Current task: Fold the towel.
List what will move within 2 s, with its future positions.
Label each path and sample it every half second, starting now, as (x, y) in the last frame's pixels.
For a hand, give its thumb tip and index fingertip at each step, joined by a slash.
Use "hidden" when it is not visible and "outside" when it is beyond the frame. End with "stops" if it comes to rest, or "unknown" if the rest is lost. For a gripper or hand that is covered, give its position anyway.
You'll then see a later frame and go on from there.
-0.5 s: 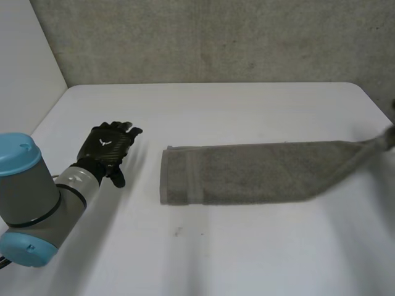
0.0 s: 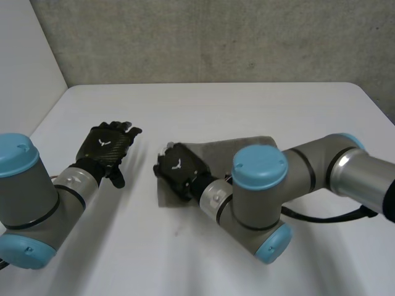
gray towel: (218, 172) (212, 174) (205, 175) (199, 177) (201, 178)
left robot hand: (120, 186)/(141, 131) (122, 182)/(142, 125) (123, 177)/(144, 120) (125, 173)/(146, 114) (166, 183)/(176, 127)
right robot hand: (172, 155)/(170, 145) (171, 161)/(165, 152) (171, 167)/(160, 159) (170, 173)/(156, 166) (217, 180)/(198, 137)

